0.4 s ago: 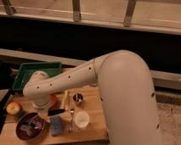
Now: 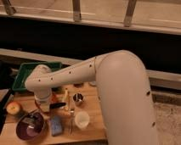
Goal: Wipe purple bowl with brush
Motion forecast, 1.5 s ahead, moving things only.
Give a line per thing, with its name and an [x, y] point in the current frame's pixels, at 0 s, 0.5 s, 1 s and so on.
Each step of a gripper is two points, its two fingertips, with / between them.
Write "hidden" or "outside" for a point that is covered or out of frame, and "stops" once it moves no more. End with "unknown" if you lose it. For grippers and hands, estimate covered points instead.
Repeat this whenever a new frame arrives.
black-handled brush: [44, 111] [34, 117] [39, 115] [43, 113]
robot's right gripper: [48, 107]/[48, 106] [38, 112]/[38, 111] [44, 116]/[44, 115] [43, 108]/[43, 107]

